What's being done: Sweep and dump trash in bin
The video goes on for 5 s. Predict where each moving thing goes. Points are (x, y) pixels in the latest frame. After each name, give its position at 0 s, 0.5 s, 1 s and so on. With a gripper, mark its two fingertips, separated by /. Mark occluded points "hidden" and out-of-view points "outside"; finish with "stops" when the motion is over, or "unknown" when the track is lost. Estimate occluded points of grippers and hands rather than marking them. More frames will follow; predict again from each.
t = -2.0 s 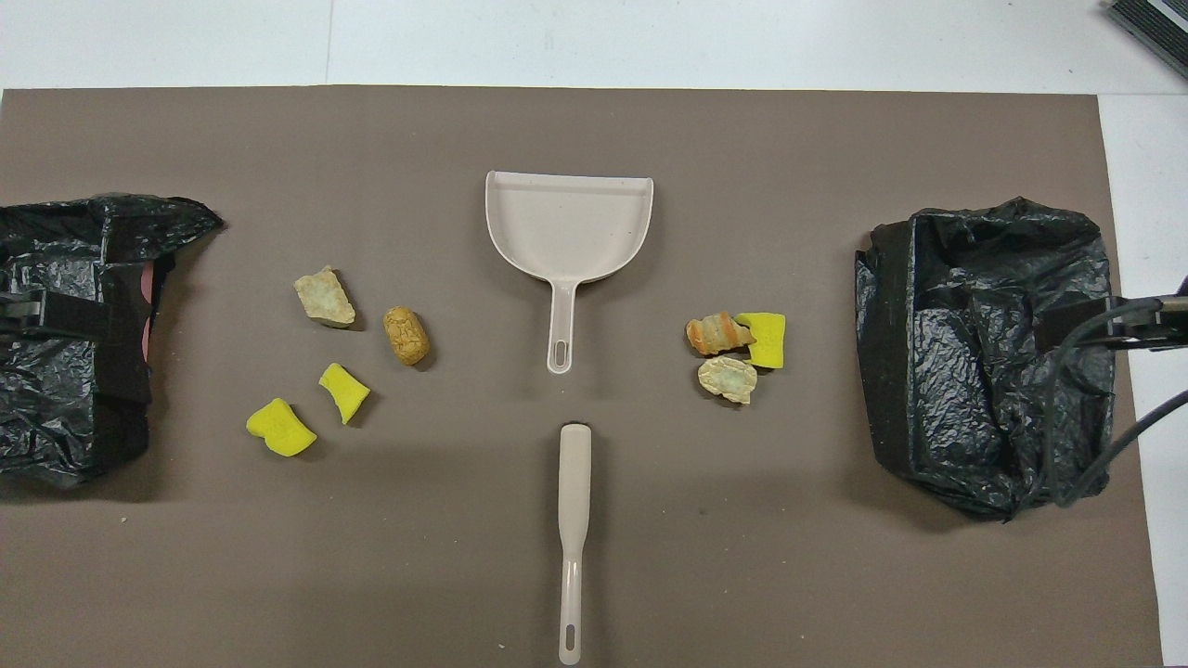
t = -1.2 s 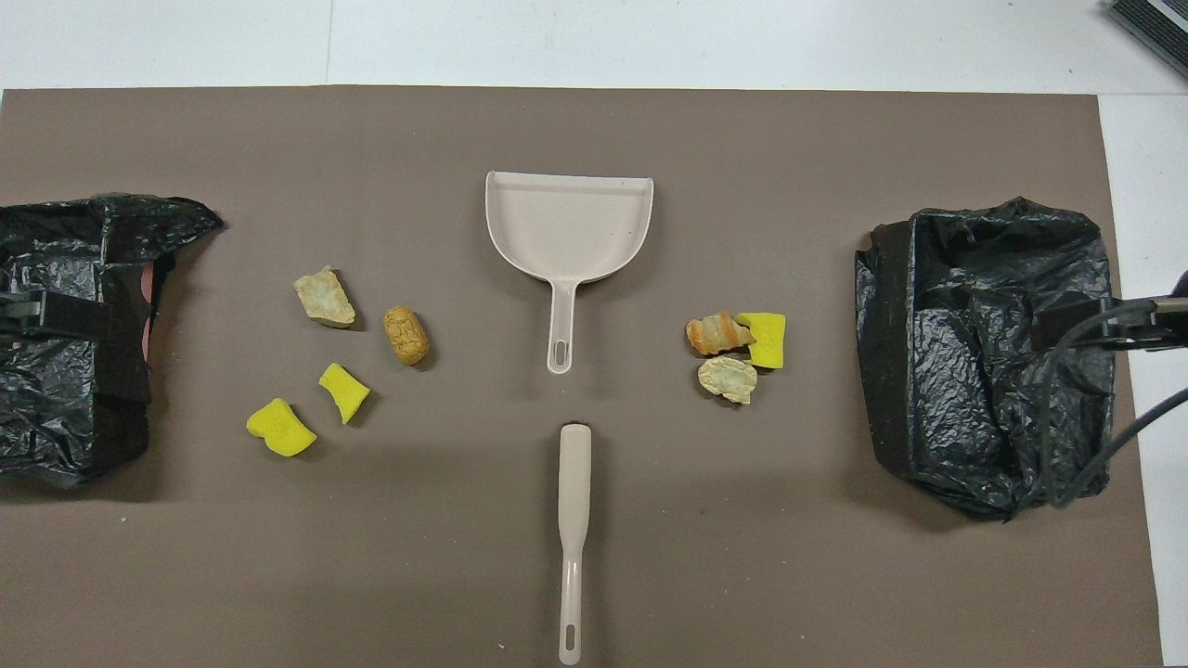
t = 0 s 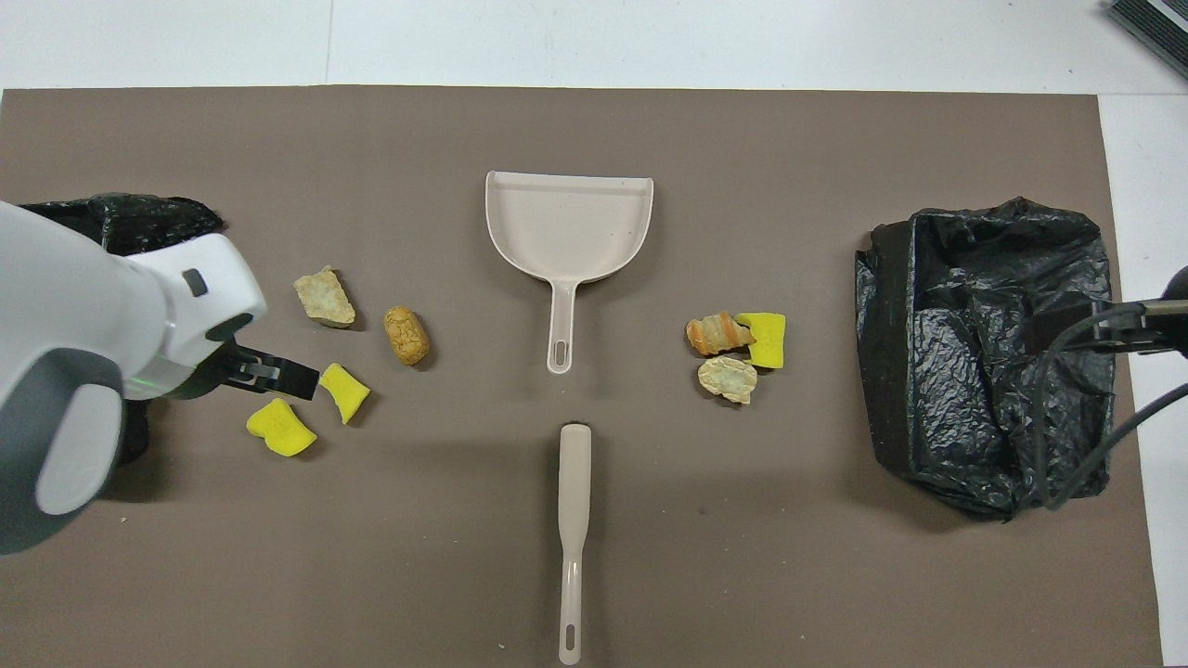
beige hand brush: (574, 538) (574, 538) (574, 538) (574, 538) (574, 538) (555, 532) (465, 499) (305, 447) (247, 432) (270, 427) (353, 420)
yellow sponge piece: (280, 427) hidden (280, 427) (280, 427) (280, 427) (280, 427) (280, 427) (280, 427) (288, 420) (304, 406) (388, 403)
yellow and green sponge piece: (343, 392) (343, 392) (343, 392) (343, 392) (343, 392) (343, 392) (343, 392) (343, 392) (343, 392) (343, 392) (414, 387)
robot's left gripper: (301, 383)/(216, 365) (431, 456)/(359, 431) (579, 537)/(508, 522) (607, 571)/(537, 558) (587, 571)/(554, 564) (579, 564)/(560, 562) (491, 521)/(469, 525) (302, 449)/(279, 455) (246, 476)/(224, 484) (283, 452)/(262, 457) (368, 442)/(347, 443)
robot's right gripper: (1137, 341)/(1031, 341) (1057, 338)/(959, 343) (886, 308)/(806, 313) (806, 331)/(729, 328) (804, 330)/(727, 326) (804, 330)/(727, 326) (776, 331)/(699, 322) (633, 326)/(563, 312) (595, 328)/(527, 317) (571, 330)/(547, 328) (611, 335)/(589, 344)

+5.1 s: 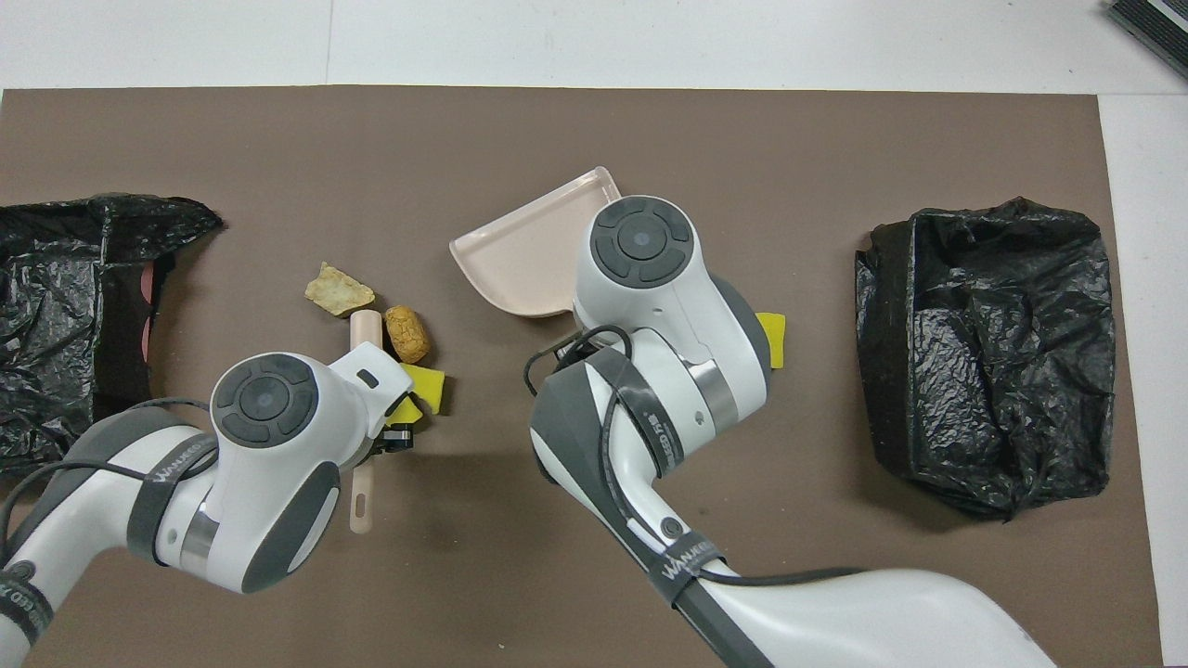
beige dustpan: (553, 258) (562, 356) (572, 379) (541, 378) (533, 377) (533, 377) (533, 377) (541, 380) (582, 387) (618, 404) (618, 433)
beige hand brush: (364, 419) (346, 397) (279, 364) (285, 361) (365, 394) (443, 426) (447, 419) (403, 414) (379, 466) (410, 493) (474, 529)
pale stone-like chunk: (338, 289) (339, 290) (342, 291) (355, 294) (427, 316) (508, 348) (538, 360) (540, 360) (569, 367) (604, 383) (604, 412)
brown oval nugget: (407, 336) (419, 328) (419, 328) (420, 329) (459, 346) (531, 377) (565, 390) (571, 388) (605, 383) (642, 402) (641, 431)
yellow sponge piece: (399, 403) (406, 388) (381, 384) (381, 384) (412, 405) (472, 446) (496, 472) (494, 473) (522, 485) (528, 489) (526, 505)
yellow and green sponge piece: (423, 386) (462, 380) (491, 414) (473, 400) (483, 402) (520, 415) (520, 424) (525, 432) (574, 439) (609, 456) (609, 485)
robot's left gripper: (376, 443)/(356, 444) (365, 426)/(343, 427) (270, 383)/(249, 380) (281, 383)/(261, 379) (375, 424)/(356, 418) (488, 479)/(471, 470) (446, 447)/(427, 439) (410, 441)/(389, 436) (392, 488)/(370, 490) (417, 504)/(397, 511) (511, 557)/(493, 568)
robot's right gripper: (620, 343)/(599, 355) (666, 405)/(654, 426) (688, 401)/(681, 423) (647, 422)/(635, 443) (639, 425)/(627, 446) (641, 426)/(629, 447) (641, 426)/(629, 447) (652, 413)/(644, 435) (692, 386)/(690, 410) (740, 397)/(740, 420) (733, 442)/(732, 466)

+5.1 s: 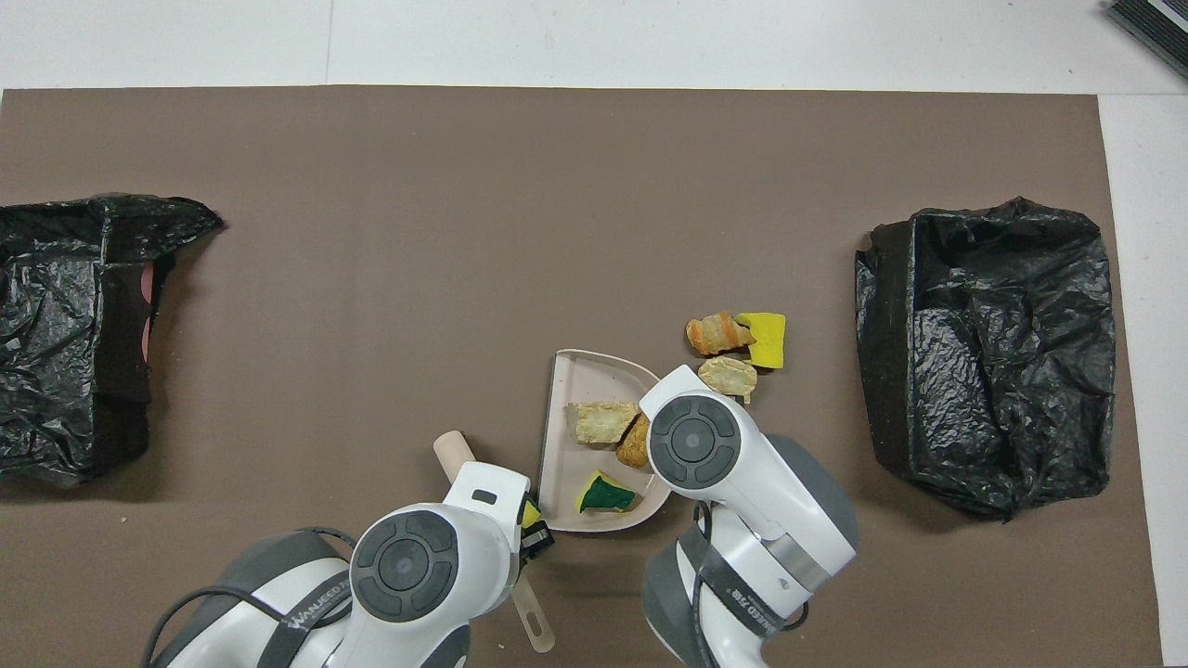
beige dustpan: (614, 442) (614, 442) (614, 442) (637, 419) (763, 347) (996, 341) (1080, 364) (1085, 371) (1068, 374) hidden (1058, 377)
beige hand brush: (494, 540) (569, 514) (561, 489) (526, 467) (482, 483) (516, 545) (522, 555) stops
pale stone-like chunk: (601, 421) (601, 421) (601, 421) (624, 399) (749, 327) (970, 318) (1039, 341) (1020, 349) (963, 361) (928, 369) hidden
brown oval nugget: (637, 440) (637, 440) (637, 440) (660, 420) (788, 358) (1018, 351) (1094, 361) (1076, 366) (1012, 377) (966, 384) hidden
yellow sponge piece: (525, 510) (591, 483) hidden (602, 457) (713, 386) (941, 381) (1020, 405) (1017, 414) (975, 426) (944, 437) (947, 434)
yellow and green sponge piece: (605, 494) (629, 484) (630, 484) (647, 466) (761, 409) (995, 405) (1076, 422) (1070, 426) (1043, 426) hidden hidden
robot's left gripper: (521, 554)/(503, 564) (588, 533)/(569, 540) (616, 509)/(596, 516) (541, 481)/(520, 487) (494, 506)/(473, 508) (530, 568)/(510, 570) (551, 562)/(496, 570) (504, 445)/(434, 467) (387, 345)/(306, 358) (241, 294)/(152, 306) (114, 296)/(21, 311)
robot's right gripper: (734, 445)/(732, 468) (734, 445)/(732, 469) (734, 445)/(732, 468) (738, 436)/(734, 459) (893, 382)/(885, 407) (1154, 373)/(1149, 401) outside outside outside outside outside

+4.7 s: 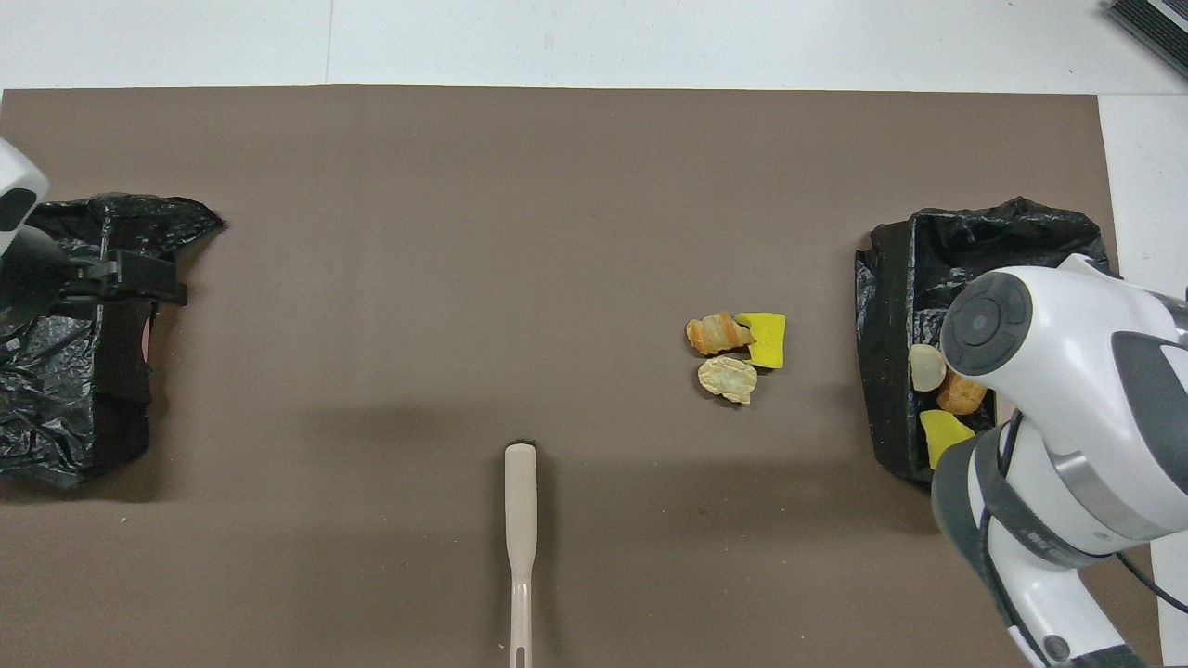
beige dustpan: hidden (1058, 377) (1076, 382) (1071, 386) (1071, 384) (1033, 360) (879, 353) (730, 325) (578, 282) (519, 272) (514, 276)
robot's left gripper: (179, 292)/(90, 306) (100, 302)/(3, 317) (86, 319)/outside (96, 324)/outside (120, 343)/(21, 345) (143, 344)/(44, 342) stops
robot's right gripper: outside outside outside outside outside outside (1011, 472)/(982, 494) (754, 463)/(725, 469) (566, 390)/(542, 390) (516, 375)/(494, 375) (522, 371)/(487, 370)

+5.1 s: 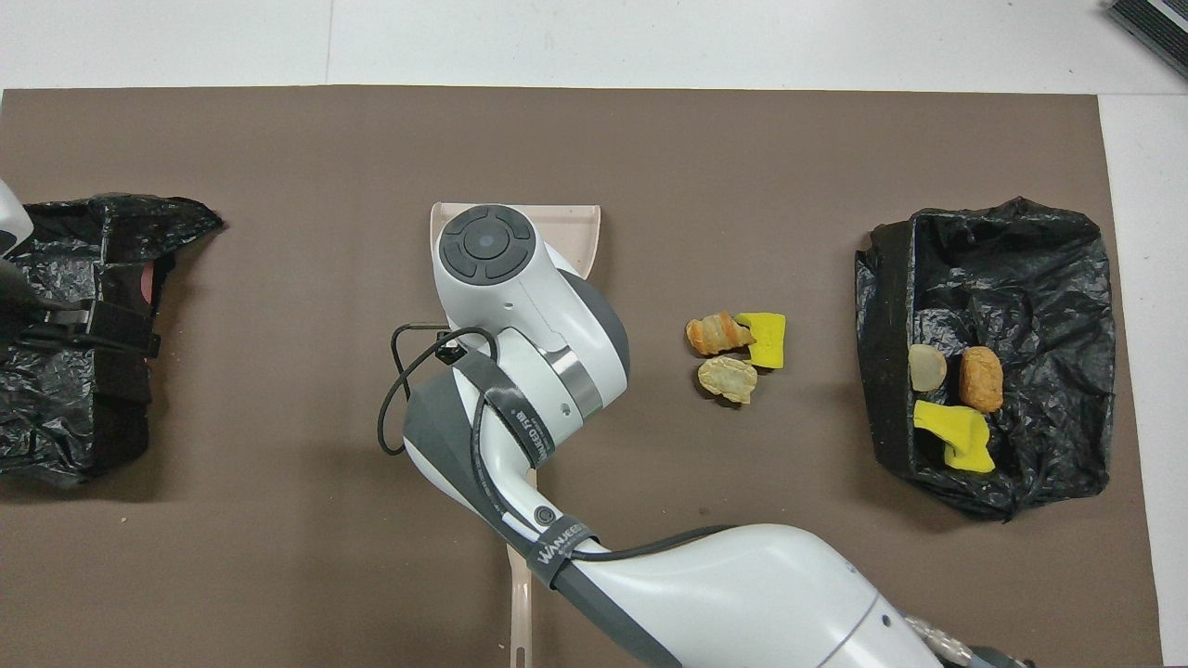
beige dustpan: (514, 276) (514, 276) (514, 276) (514, 276) (513, 275) (509, 271) (476, 242) (448, 224) (454, 269) (484, 304) (514, 332)
beige hand brush: (522, 557) hidden hidden (522, 557) (521, 557) (520, 558) (534, 564) (658, 476) (781, 389) (774, 389) (679, 412)
orange striped croissant piece: (718, 334) (718, 334) (718, 334) (718, 334) (718, 334) (718, 334) (718, 334) (718, 334) (718, 334) (708, 336) (614, 359)
notched yellow sponge piece: (763, 338) (763, 338) (763, 338) (763, 338) (763, 338) (763, 338) (763, 338) (763, 338) (760, 338) (748, 339) (653, 361)
pale ridged chip: (728, 379) (728, 379) (728, 379) (728, 379) (728, 379) (728, 379) (728, 379) (728, 379) (728, 379) (728, 379) (646, 418)
robot's left gripper: (146, 344)/(48, 342) (230, 328)/(139, 318) (387, 305)/(310, 291) (506, 321)/(435, 312) (523, 344)/(459, 339) (504, 341)/(482, 339) (458, 311)/(436, 307) (388, 288)/(370, 275) (364, 292)/(359, 271) (393, 312)/(392, 290) (427, 356)/(423, 333)
robot's right gripper: (525, 371)/(483, 369) (553, 462)/(474, 468) (560, 585)/(486, 592) (562, 634)/(490, 643) (555, 634)/(494, 641) (535, 630)/(511, 633) (545, 639)/(525, 641) (673, 558)/(650, 559) (818, 444)/(797, 448) (815, 439)/(796, 445) (709, 470)/(691, 475)

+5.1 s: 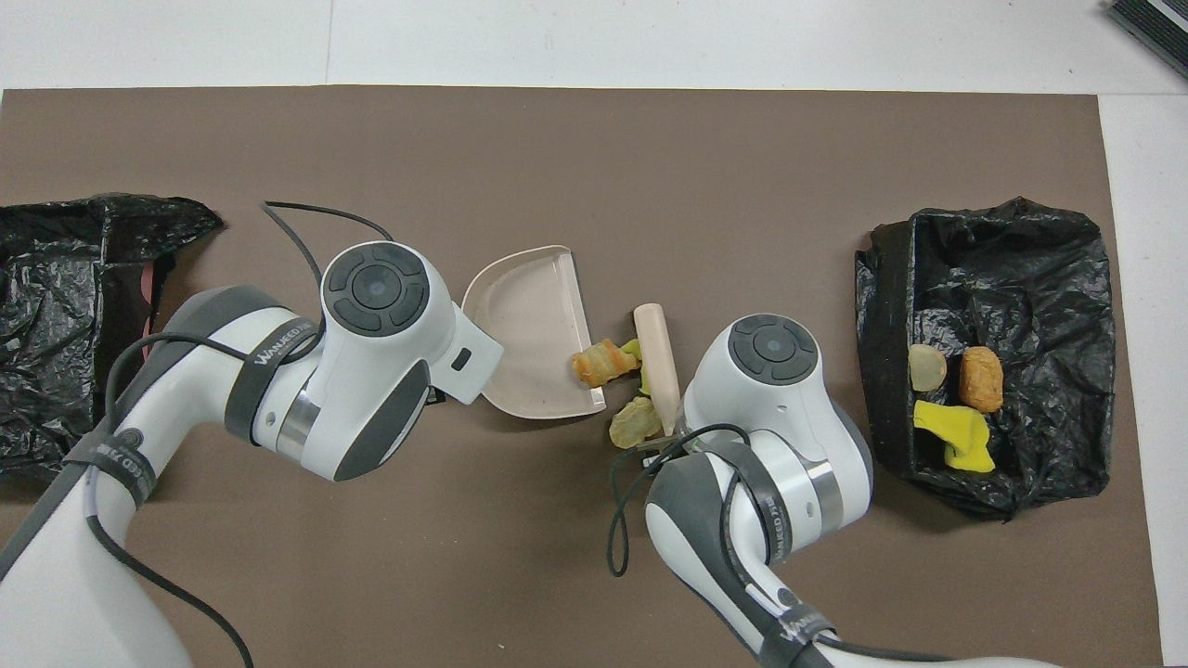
beige dustpan: (518, 336) (533, 349) (497, 336) (454, 359) (481, 382) (502, 396) (504, 391) (482, 376) (474, 373) (475, 371) (466, 354)
beige hand brush: (666, 416) (606, 414) (672, 412) (656, 482) (600, 478) (566, 480) (574, 499) (575, 540) (559, 577) (570, 579) (577, 573)
orange striped croissant piece: (601, 362) (534, 380) (498, 364) (456, 383) (483, 406) (501, 416) (495, 409) (475, 399) (466, 399) (466, 396) (455, 380)
notched yellow sponge piece: (640, 364) (571, 369) (595, 369) (594, 369) (551, 352) (525, 348) (512, 353) (486, 341) (475, 339) (475, 337) (464, 323)
pale ridged chip: (635, 423) (606, 441) (612, 442) (616, 443) (574, 437) (539, 436) (529, 437) (514, 420) (507, 417) (508, 413) (498, 399)
robot's left gripper: (430, 360)/(426, 338) (452, 377)/(447, 355) (408, 357)/(405, 335) (359, 364)/(359, 341) (382, 392)/(383, 368) (417, 408)/(416, 385) (420, 408)/(418, 386) (390, 399)/(387, 377) (370, 407)/(365, 379) (370, 404)/(366, 381) (357, 389)/(354, 366)
robot's right gripper: (692, 474)/(674, 478) (615, 483)/(596, 484) (688, 489)/(667, 490) (671, 558)/(651, 560) (626, 545)/(607, 546) (552, 554)/(532, 555) (593, 573)/(570, 574) (592, 622)/(569, 623) (576, 657)/(555, 660) (589, 658)/(568, 660) (593, 653)/(572, 655)

